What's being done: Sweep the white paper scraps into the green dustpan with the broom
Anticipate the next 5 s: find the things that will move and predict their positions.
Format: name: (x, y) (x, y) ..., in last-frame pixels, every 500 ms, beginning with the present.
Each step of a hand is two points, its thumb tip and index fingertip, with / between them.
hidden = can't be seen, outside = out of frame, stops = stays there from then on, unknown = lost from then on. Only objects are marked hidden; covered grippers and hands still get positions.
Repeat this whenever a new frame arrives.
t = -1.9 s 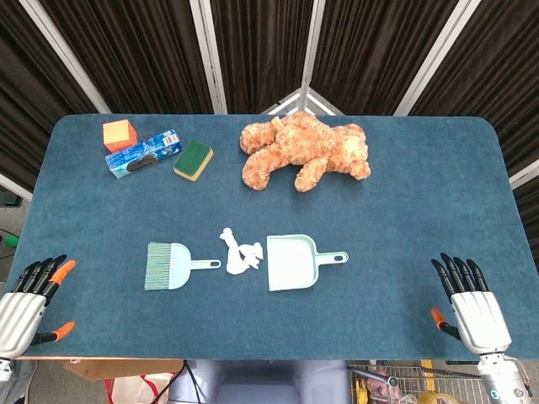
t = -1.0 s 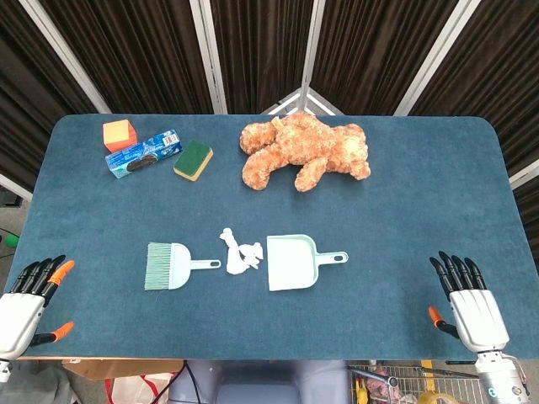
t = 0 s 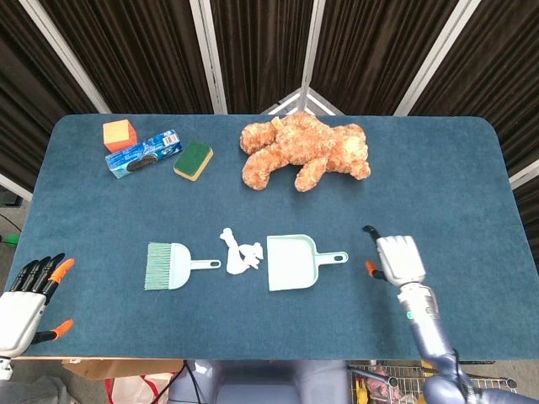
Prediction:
left robot hand: (72, 321)/(73, 260) (72, 320)/(72, 259) (73, 316)/(73, 256) (81, 296)/(82, 236) (109, 258)/(114, 211) (150, 251)/(152, 231) (174, 259)/(176, 240) (191, 268)/(194, 248) (200, 274)/(202, 254) (199, 273)/(201, 256) (199, 268)/(200, 257)
right robot hand: (368, 262)/(364, 228) (339, 267)/(335, 242) (339, 268)/(337, 249) (338, 266)/(337, 251) (339, 263)/(337, 247) (339, 260)/(338, 245) (336, 263)/(336, 248) (337, 263)/(337, 249) stops

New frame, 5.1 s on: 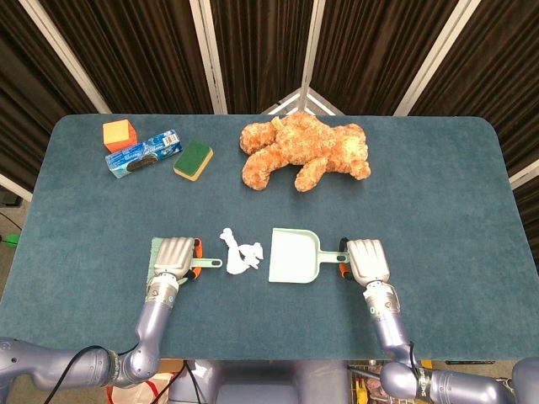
green hand broom: (178, 263) (199, 249) (226, 245) (249, 251) (269, 251) (272, 246) (251, 240) (264, 253) (284, 257) (298, 250) (296, 241)
long white paper scrap: (233, 253) (233, 253) (233, 253) hidden hidden (280, 266) (266, 274) (266, 274) (283, 269) (302, 262) (304, 261)
small white paper scrap: (252, 254) (252, 254) (252, 255) (253, 256) hidden (293, 262) (293, 263) (293, 263) (298, 265) (305, 266) (306, 265)
left robot hand: (200, 268)/(200, 257) (215, 252)/(214, 240) (242, 246)/(242, 235) (264, 254)/(263, 242) (285, 255)/(284, 242) (289, 247)/(287, 233) (264, 243)/(264, 230) (276, 258)/(276, 244) (297, 261)/(296, 248) (310, 254)/(310, 242) (310, 248)/(310, 235)

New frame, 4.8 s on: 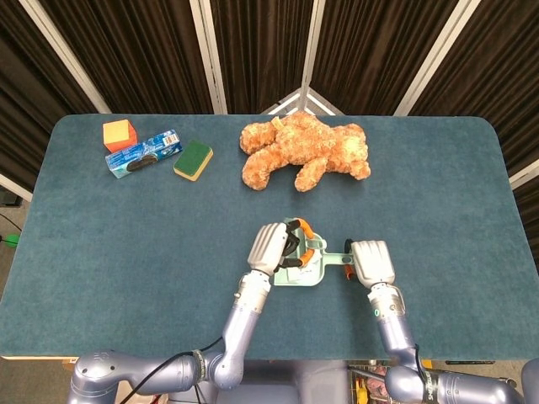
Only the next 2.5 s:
green hand broom: (298, 245) (293, 236) (238, 217) (193, 217) (190, 229) (195, 237)
long white paper scrap: (307, 260) (300, 261) (292, 264) stops
left robot hand: (312, 251)/(312, 238) (308, 244)/(307, 230) (252, 230)/(253, 216) (205, 230)/(208, 216) (186, 238)/(192, 200) (179, 243)/(187, 187)
right robot hand: (347, 265)/(346, 252) (346, 268)/(345, 254) (345, 272)/(345, 257) (347, 272)/(343, 238) (350, 270)/(346, 230) (352, 268)/(348, 228)

